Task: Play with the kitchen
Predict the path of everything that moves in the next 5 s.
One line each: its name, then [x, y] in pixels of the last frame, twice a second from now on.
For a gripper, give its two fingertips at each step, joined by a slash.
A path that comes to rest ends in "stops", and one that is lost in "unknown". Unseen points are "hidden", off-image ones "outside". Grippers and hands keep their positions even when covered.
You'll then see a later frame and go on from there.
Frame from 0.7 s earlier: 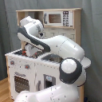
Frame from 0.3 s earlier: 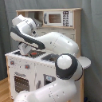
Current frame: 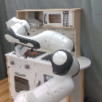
robot gripper: [26, 58]/[33, 52] [20, 61]/[25, 54] [15, 65]/[19, 57] [10, 69]/[13, 62] [7, 74]/[9, 67] [3, 79]/[4, 72] outside outside outside outside outside

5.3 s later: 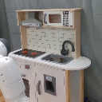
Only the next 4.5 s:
robot gripper: outside outside outside outside outside outside outside outside [8, 98]/[3, 93] [7, 93]/[2, 90]

